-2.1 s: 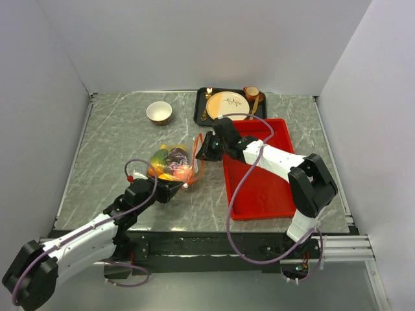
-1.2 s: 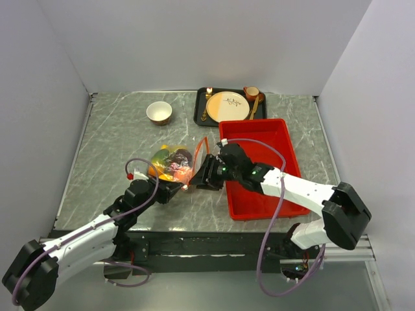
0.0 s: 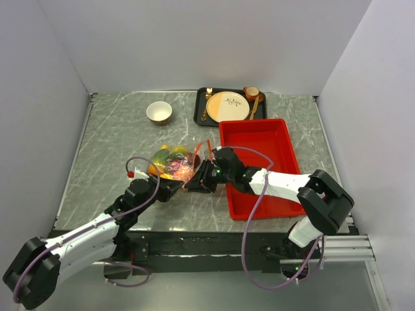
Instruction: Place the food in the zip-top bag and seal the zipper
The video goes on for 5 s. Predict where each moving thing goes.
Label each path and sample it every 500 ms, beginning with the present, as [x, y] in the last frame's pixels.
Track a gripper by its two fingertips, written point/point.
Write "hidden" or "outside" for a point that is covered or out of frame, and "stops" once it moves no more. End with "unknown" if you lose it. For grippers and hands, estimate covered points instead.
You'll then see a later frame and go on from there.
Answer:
robot's right gripper: [185, 186]/[188, 189] [186, 183]/[188, 185] [185, 182]/[187, 184] [185, 183]/[185, 183] [185, 183]/[185, 183] [188, 179]/[188, 179] [192, 172]/[192, 172] [190, 176]/[190, 176] stops

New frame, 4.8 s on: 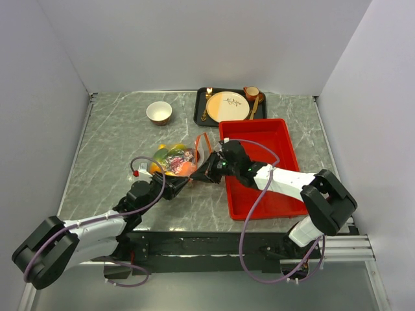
robot's left gripper: [187, 179]/[188, 177] [188, 178]/[188, 178] [185, 178]/[185, 178] [182, 181]/[182, 181] [186, 183]/[187, 176] [181, 173]/[180, 166] [183, 176]/[182, 169] [186, 180]/[185, 172] [191, 179]/[190, 172] [191, 175]/[191, 174] [188, 176]/[188, 176]
robot's right gripper: [191, 177]/[191, 177] [192, 178]/[192, 178] [190, 175]/[190, 175] [194, 169]/[194, 169] [191, 175]/[191, 175] stops

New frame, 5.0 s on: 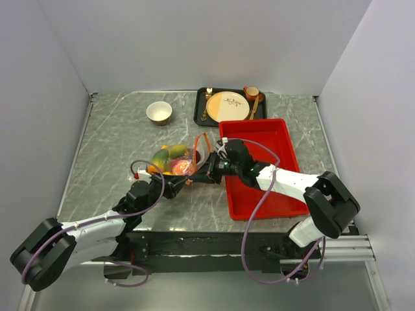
clear zip-top bag of fruit with orange zipper: [178, 159] [178, 160] [177, 161] [176, 164] [175, 166] [174, 169] stops
robot's left gripper: [188, 176]/[188, 176] [187, 177]/[187, 177] [183, 179]/[183, 179] [180, 182]/[180, 182] [177, 185]/[177, 185] [173, 188]/[173, 188] [172, 191]/[172, 191] [171, 192]/[171, 192] [172, 192]/[172, 192] [174, 189]/[174, 189] [176, 190]/[176, 190]
robot's right gripper: [191, 178]/[191, 178] [193, 173]/[193, 173] [195, 167]/[195, 167] [199, 163]/[199, 163] [201, 159]/[201, 159] [204, 155]/[204, 155] [209, 151]/[209, 151] [213, 148]/[213, 148] [214, 148]/[214, 148] stops

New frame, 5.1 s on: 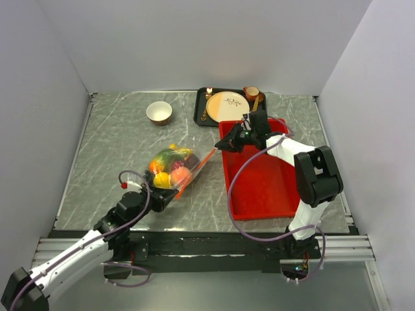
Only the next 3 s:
robot's left gripper: [177, 191]/[177, 190] [178, 195]/[179, 190] [169, 195]/[177, 183] [160, 174]/[176, 163] [159, 166]/[180, 157] [154, 140]/[178, 132] [131, 121]/[153, 111]
robot's right gripper: [216, 145]/[217, 147] [219, 139]/[226, 147] [225, 141]/[237, 148] [241, 140]/[258, 148] [254, 141]/[273, 150] [265, 136]/[285, 143] [283, 138]/[304, 148]

